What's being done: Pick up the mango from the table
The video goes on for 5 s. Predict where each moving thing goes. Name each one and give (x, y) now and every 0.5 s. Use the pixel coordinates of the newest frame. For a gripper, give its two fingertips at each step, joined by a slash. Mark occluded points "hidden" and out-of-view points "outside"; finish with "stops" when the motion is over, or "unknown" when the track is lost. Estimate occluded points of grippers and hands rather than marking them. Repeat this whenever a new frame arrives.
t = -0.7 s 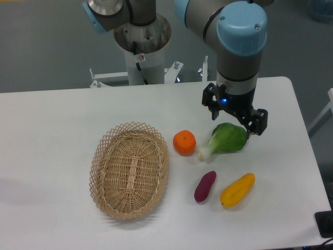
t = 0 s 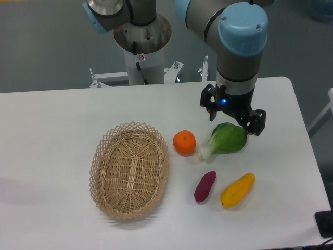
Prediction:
yellow mango: (237, 191) (237, 191) (237, 191) (237, 191) (237, 191) (237, 191) (237, 191) (237, 191) (236, 190) (238, 190) (230, 178)
gripper: (245, 136)/(214, 119) (230, 143)/(196, 129) (216, 156)/(185, 143) (246, 176)/(220, 157) (252, 183)/(229, 163) (250, 190)/(228, 170) (250, 189)/(228, 171) (249, 193)/(227, 176) (243, 194)/(228, 184) (243, 194)/(231, 185) (243, 193)/(228, 186)

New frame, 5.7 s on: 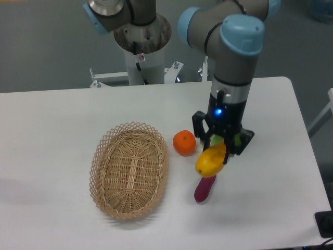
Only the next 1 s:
yellow mango: (215, 157) (219, 149) (223, 141)
gripper: (223, 161)/(205, 153) (231, 145)/(214, 136) (233, 144)/(216, 135)

